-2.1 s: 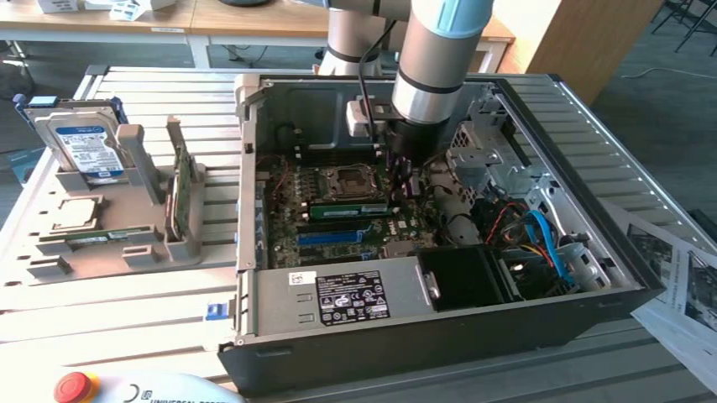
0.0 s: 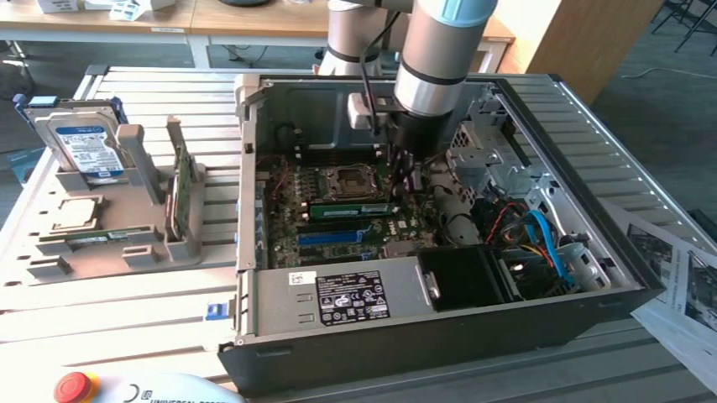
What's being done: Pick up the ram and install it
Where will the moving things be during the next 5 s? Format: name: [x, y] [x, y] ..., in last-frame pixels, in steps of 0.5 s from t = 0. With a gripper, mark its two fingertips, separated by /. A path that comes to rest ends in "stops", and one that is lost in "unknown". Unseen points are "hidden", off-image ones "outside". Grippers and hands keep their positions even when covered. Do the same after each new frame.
gripper: [393, 200]/[393, 200] [393, 198]/[393, 198] [393, 198]/[393, 198] [393, 198]/[393, 198] [393, 197]/[393, 197] [394, 196]/[394, 196] [394, 194]/[394, 194] [394, 194]/[394, 194] [391, 194]/[391, 194] [385, 194]/[385, 194] [377, 195]/[377, 195]

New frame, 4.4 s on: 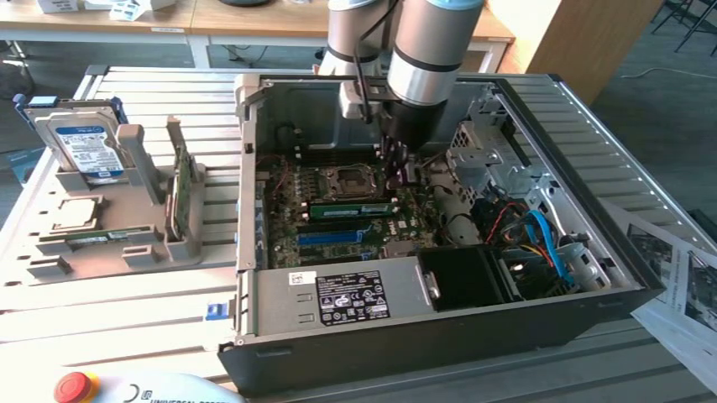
gripper: [386, 194]/[386, 194] [379, 195]/[379, 195] [371, 195]/[371, 195] [364, 195]/[364, 196] [358, 196]/[358, 196] stops

